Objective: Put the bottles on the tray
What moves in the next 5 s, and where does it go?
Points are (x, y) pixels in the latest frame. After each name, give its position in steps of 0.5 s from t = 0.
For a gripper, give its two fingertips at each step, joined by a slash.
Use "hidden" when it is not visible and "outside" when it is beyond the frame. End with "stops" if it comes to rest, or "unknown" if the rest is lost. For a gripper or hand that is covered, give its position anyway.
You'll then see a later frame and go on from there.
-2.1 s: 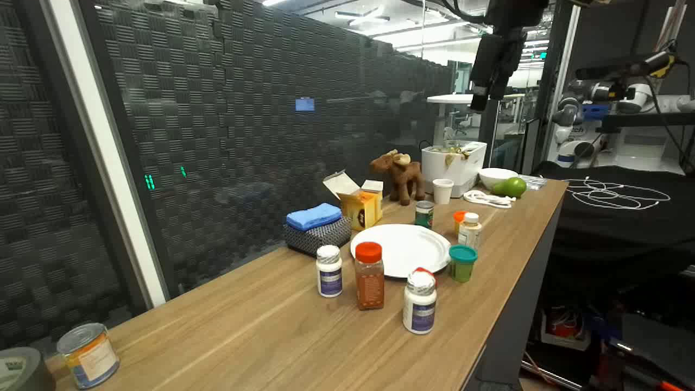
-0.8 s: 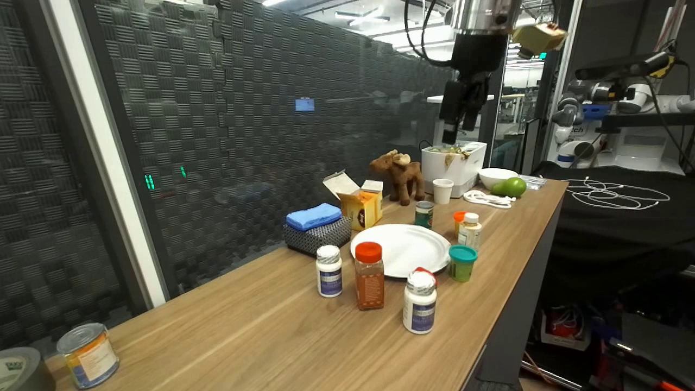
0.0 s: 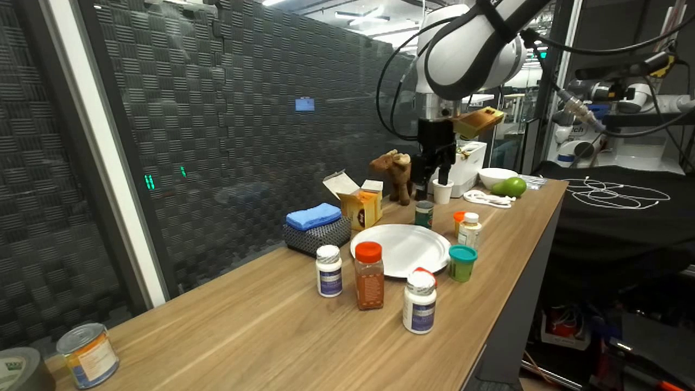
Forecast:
small green can: (424, 215) (424, 215) (424, 215) (424, 215) (418, 207) (411, 196) (391, 227) (378, 237) stops
gripper: (443, 185)/(424, 199) (438, 194)/(418, 206) (439, 197)/(419, 209) (434, 207)/(418, 216) (433, 199)/(423, 205) (422, 182)/(412, 188) (396, 217)/(387, 225) (382, 229)/(372, 238) (386, 226)/(375, 236) (406, 192)/(382, 206) (466, 167)/(440, 180)

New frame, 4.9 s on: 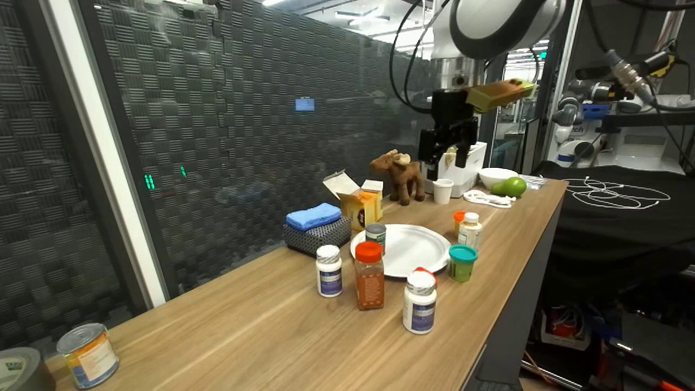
cream bottle with white cap: (469, 234) (469, 234) (469, 234) (470, 234) (471, 234) (474, 234) (459, 211) (426, 198) (405, 222) (393, 223) (388, 224)
gripper: (457, 168)/(432, 180) (495, 187)/(468, 198) (487, 201)/(459, 212) (487, 216)/(460, 228) (480, 216)/(460, 224) (478, 216)/(469, 220) (468, 181)/(459, 186) (427, 179)/(418, 184) (405, 205)/(396, 210) (392, 207)/(382, 211) (392, 207)/(383, 210)

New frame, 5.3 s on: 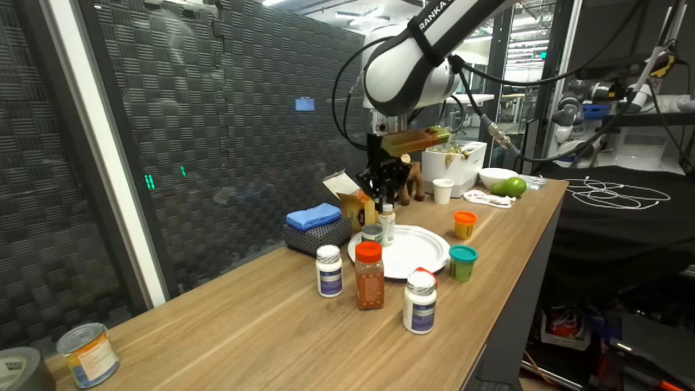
yellow tub with orange lid: (464, 225) (464, 225) (464, 225) (464, 225) (464, 225) (464, 223) (455, 208) (425, 211) (414, 229) (408, 232) (404, 229)
gripper: (390, 207)/(381, 211) (403, 196)/(381, 204) (458, 175)/(428, 183) (477, 202)/(446, 207) (478, 214)/(447, 221) (473, 220)/(454, 223) (466, 203)/(450, 207) (429, 200)/(414, 206) (419, 225)/(406, 233) (413, 225)/(400, 233) (411, 220)/(397, 227)

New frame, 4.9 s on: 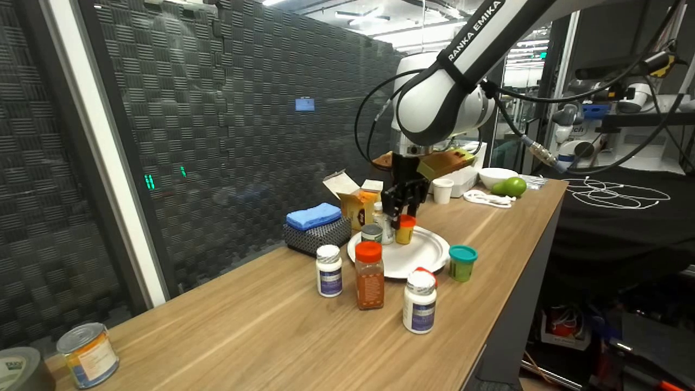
green tub with teal lid: (462, 263) (462, 263) (462, 263) (462, 263) (462, 263) (462, 263) (463, 261) (464, 255) (448, 251) (433, 246) (423, 242)
gripper: (410, 222)/(397, 229) (416, 212)/(394, 223) (425, 194)/(400, 202) (466, 200)/(437, 208) (490, 230)/(457, 243) (487, 247)/(452, 262) (477, 255)/(445, 266) (479, 247)/(457, 252) (466, 215)/(445, 220) (443, 235)/(424, 241) (428, 235)/(409, 241)

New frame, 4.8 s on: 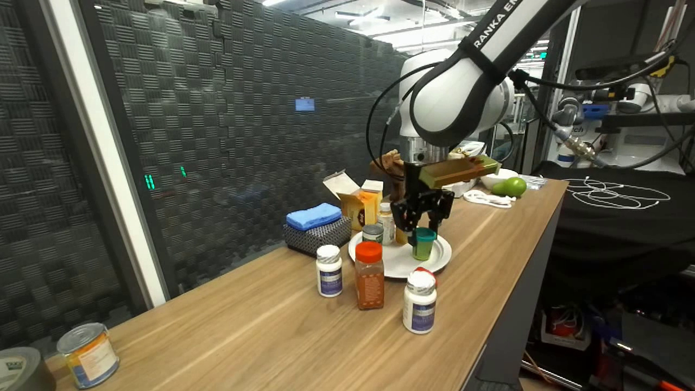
spice jar with red lid: (369, 276) (369, 276) (369, 276) (369, 276) (369, 276) (369, 276) (369, 276) (369, 276) (369, 276) (370, 273) (376, 256)
gripper: (433, 239)/(414, 245) (426, 230)/(408, 237) (429, 231)/(412, 237) (437, 225)/(412, 235) (435, 190)/(402, 201) (409, 188)/(370, 198) (402, 215)/(363, 231) (396, 239)/(362, 260) (386, 248)/(353, 269) (373, 250)/(356, 261) (379, 236)/(362, 247)

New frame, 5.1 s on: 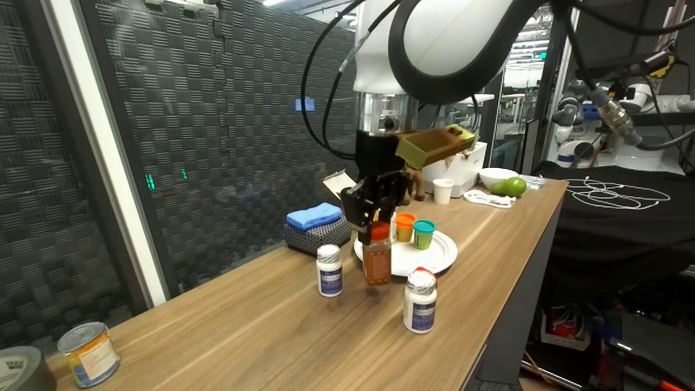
spice jar with red lid: (377, 254) (405, 231) (412, 224) (409, 227) (405, 230) stops
gripper: (382, 232)/(365, 242) (412, 198)/(394, 206) (429, 217)/(412, 224) (416, 220)/(398, 225) (414, 212)/(396, 216) (416, 211)/(392, 218) (411, 181)/(374, 192) (372, 206)/(332, 221) (348, 240)/(307, 259) stops

